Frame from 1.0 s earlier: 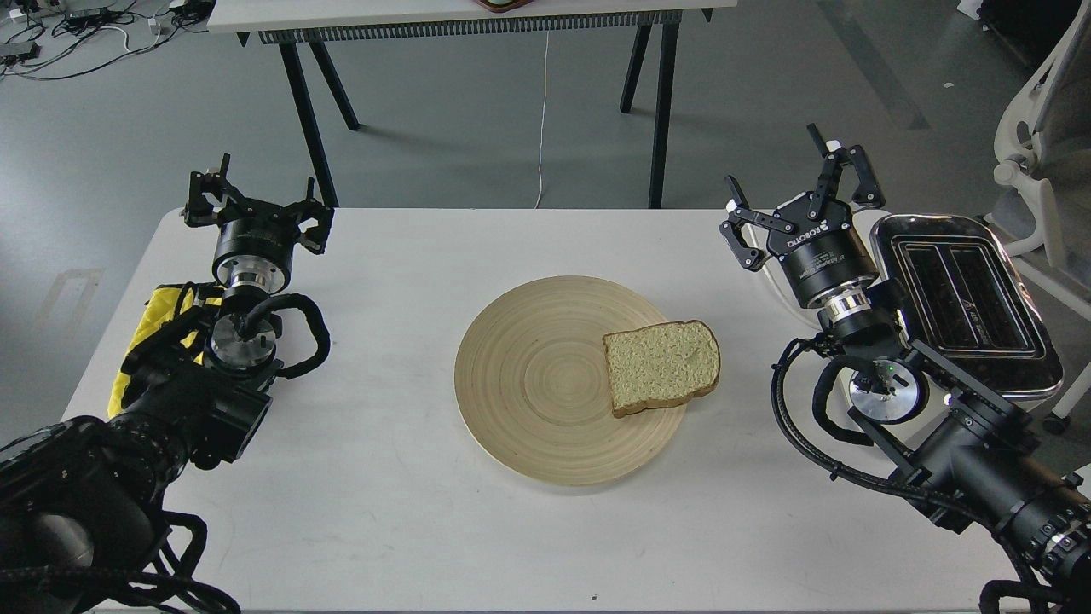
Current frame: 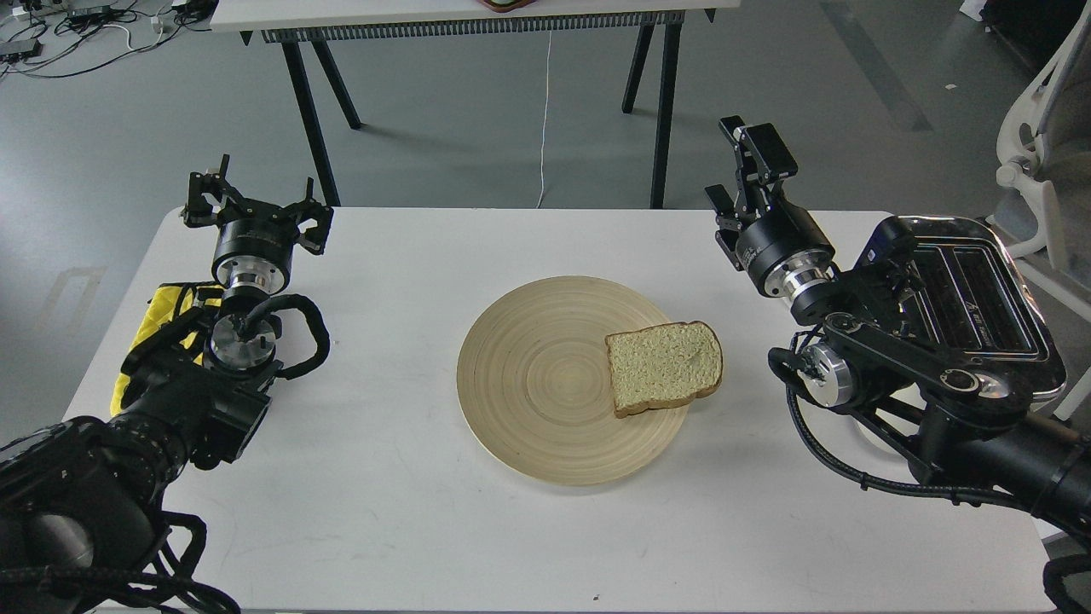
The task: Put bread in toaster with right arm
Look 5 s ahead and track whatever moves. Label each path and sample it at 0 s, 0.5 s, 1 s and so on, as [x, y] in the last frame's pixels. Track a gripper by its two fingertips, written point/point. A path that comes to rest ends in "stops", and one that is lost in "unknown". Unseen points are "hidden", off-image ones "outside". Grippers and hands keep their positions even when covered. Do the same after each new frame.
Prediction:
slice of bread: [660, 367] [660, 367] [660, 367] [660, 367] [660, 364] [663, 343] [690, 295] [867, 233] [1043, 171] [1020, 225] [990, 269]
robot's right gripper: [730, 122]/[714, 183] [769, 213]/[782, 260] [774, 300]/[799, 339] [720, 330]/[748, 364] [707, 337]/[723, 355] [702, 341]/[703, 341] [713, 265]/[713, 265] [883, 100]/[883, 100] outside outside [1057, 231]/[1057, 231]

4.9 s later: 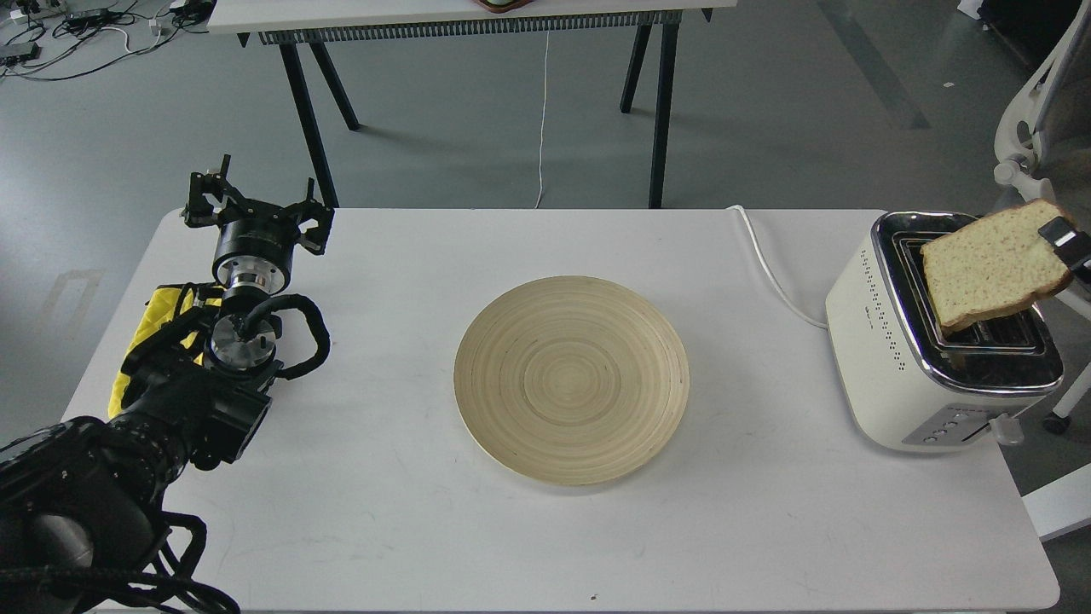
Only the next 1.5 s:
slice of bread: [994, 266] [963, 290] [936, 290] [936, 290]
robot's right gripper: [1061, 226]/[1061, 226] [993, 234]/[1027, 263] [1034, 94]/[1039, 152] [773, 96]/[736, 162]

